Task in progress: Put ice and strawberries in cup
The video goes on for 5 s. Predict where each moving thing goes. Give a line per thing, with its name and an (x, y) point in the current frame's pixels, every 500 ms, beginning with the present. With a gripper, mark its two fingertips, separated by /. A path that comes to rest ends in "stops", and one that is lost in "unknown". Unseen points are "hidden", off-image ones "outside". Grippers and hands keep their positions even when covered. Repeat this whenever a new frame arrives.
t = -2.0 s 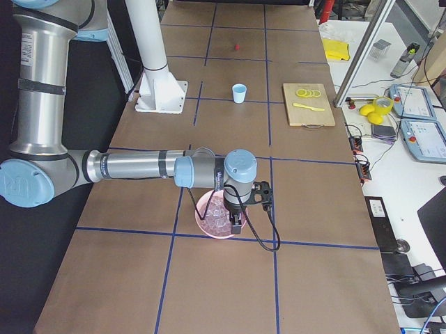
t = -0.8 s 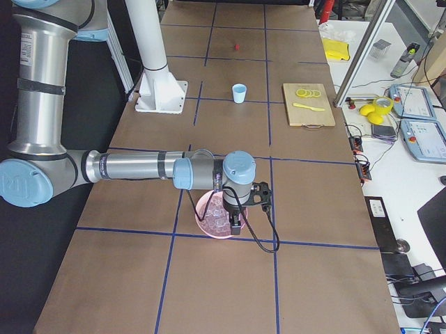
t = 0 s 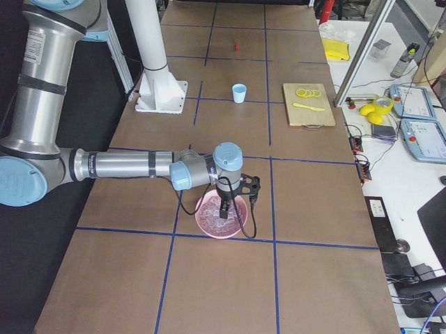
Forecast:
clear ice cube: (216, 216) (216, 216) (216, 216) (216, 216) (216, 216) (216, 216) (215, 208) (220, 181) (231, 137) (236, 104) (235, 83)
robot's left gripper: outside outside/(244, 0) outside/(244, 1) outside/(244, 1) outside/(244, 1) outside/(244, 1) outside/(244, 1) outside/(244, 1) outside outside outside
robot's right gripper: (230, 195)/(226, 215) (226, 194)/(217, 211) (221, 199)/(211, 213) (219, 203)/(211, 215) (220, 205)/(212, 217) (219, 211)/(215, 216) (219, 209)/(216, 213) (228, 176)/(225, 180) (243, 128)/(241, 132) (243, 97)/(241, 100) (240, 81)/(238, 84)

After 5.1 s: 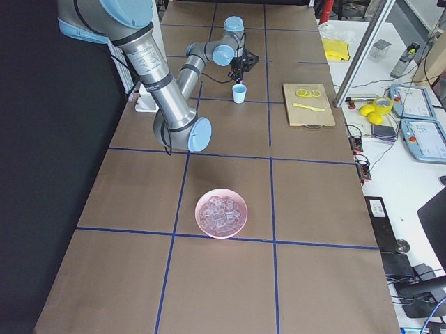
robot's right gripper: (240, 80)/(238, 83) (243, 83)/(241, 85) (245, 81)/(239, 87) (249, 83)/(240, 93) (254, 114)/(246, 125) (242, 158)/(238, 173) (223, 190)/(223, 208) (215, 203)/(216, 222) (215, 209)/(216, 228) (219, 211)/(220, 229) (220, 215)/(220, 229)

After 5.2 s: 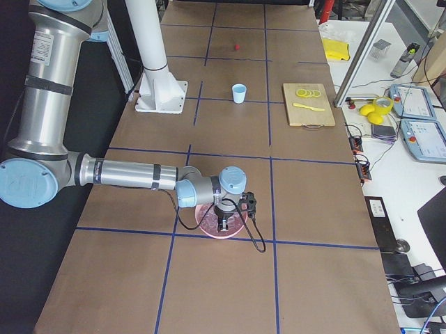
clear ice cube: (224, 228) (227, 223) (230, 219) (234, 194) (240, 145) (242, 97) (239, 88) (236, 84) hidden hidden hidden
robot's right gripper: (219, 215)/(220, 229) (219, 219)/(219, 226) (223, 219)/(223, 224) (238, 187)/(237, 193) (251, 134)/(249, 139) (247, 94)/(245, 98) (242, 82)/(240, 85) (242, 83)/(239, 86) (244, 80)/(238, 87) (252, 89)/(245, 98) (253, 121)/(247, 134)

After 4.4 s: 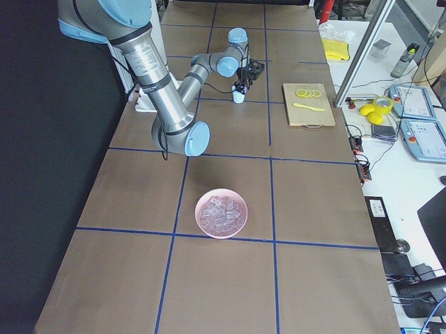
clear ice cube: (224, 221) (224, 221) (224, 221) (224, 221) (224, 221) (226, 215) (232, 188) (238, 161) (240, 134) (240, 106) (240, 81)
robot's right gripper: (250, 85)/(243, 94) (253, 111)/(247, 122) (243, 160)/(240, 175) (235, 198)/(234, 215) (230, 205)/(228, 223) (228, 208)/(227, 220) (230, 210)/(230, 215) (238, 171)/(237, 176) (244, 118)/(243, 122) (243, 86)/(241, 89) (246, 80)/(244, 83)

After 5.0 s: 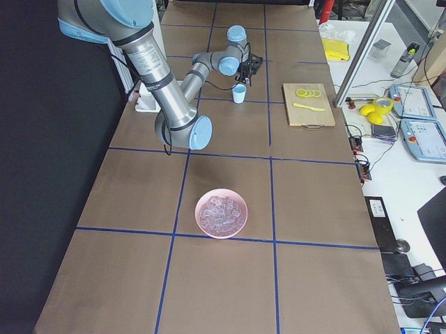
red strawberry: hidden hidden hidden hidden hidden (237, 47) (237, 47) (238, 52) (240, 60) (242, 68) (241, 74)
robot's left gripper: outside/(245, 0) outside outside/(245, 0) (246, 11)/(245, 17) (241, 34)/(240, 42) (237, 41)/(236, 49) (236, 43)/(235, 50) (234, 47)/(233, 49) (236, 51)/(236, 53) (240, 68)/(240, 69) (238, 79)/(239, 81)
robot's right gripper: (246, 80)/(244, 83) (243, 82)/(241, 85) (243, 80)/(239, 87) (255, 84)/(247, 97) (261, 101)/(254, 117) (261, 104)/(254, 120) (261, 104)/(254, 120) (262, 104)/(255, 121) (265, 113)/(257, 131) (261, 128)/(255, 146) (260, 129)/(254, 148)

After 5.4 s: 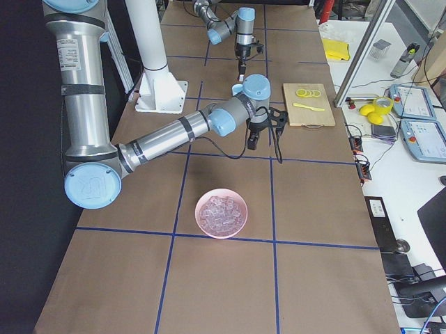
robot's left gripper: (238, 80)/(239, 82) (240, 79)/(241, 83) (251, 59)/(252, 62) (264, 22)/(262, 25) outside/(263, 2) outside outside outside stops
robot's right gripper: (260, 129)/(254, 147) (259, 128)/(253, 147) (261, 132)/(256, 151) (262, 158)/(260, 179) (258, 200)/(261, 225) (258, 203)/(261, 228) (258, 199)/(259, 223) (257, 199)/(258, 223) (255, 200)/(257, 224) stops

